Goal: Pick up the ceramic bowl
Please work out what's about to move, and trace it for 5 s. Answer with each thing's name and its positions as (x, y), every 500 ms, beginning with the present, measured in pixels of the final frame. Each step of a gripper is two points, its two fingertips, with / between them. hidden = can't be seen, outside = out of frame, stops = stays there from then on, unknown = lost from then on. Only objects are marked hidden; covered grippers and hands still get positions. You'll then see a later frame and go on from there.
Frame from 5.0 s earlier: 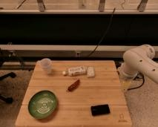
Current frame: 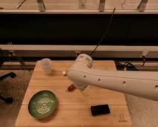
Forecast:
robot's right gripper: (86, 97)/(72, 83) (82, 97)/(67, 85) (77, 97)/(61, 87) (74, 97)/(57, 89) (71, 99)/(54, 92) (71, 100)/(54, 93) (71, 100)/(54, 94) (71, 101)/(54, 95) (70, 101)/(53, 95) (70, 101)/(53, 96) (71, 102)/(54, 98)

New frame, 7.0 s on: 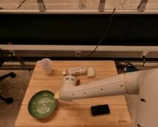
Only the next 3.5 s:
green ceramic bowl: (43, 105) (43, 105) (43, 105) (45, 105) (46, 105) (49, 103) (51, 102) (51, 99)
robot's right gripper: (72, 102)/(55, 100) (69, 104)/(51, 104) (67, 106)/(51, 107) (59, 107)/(55, 108) (60, 105)/(59, 105) (62, 102)/(61, 102) (63, 99)/(62, 99) (63, 97)/(62, 97)

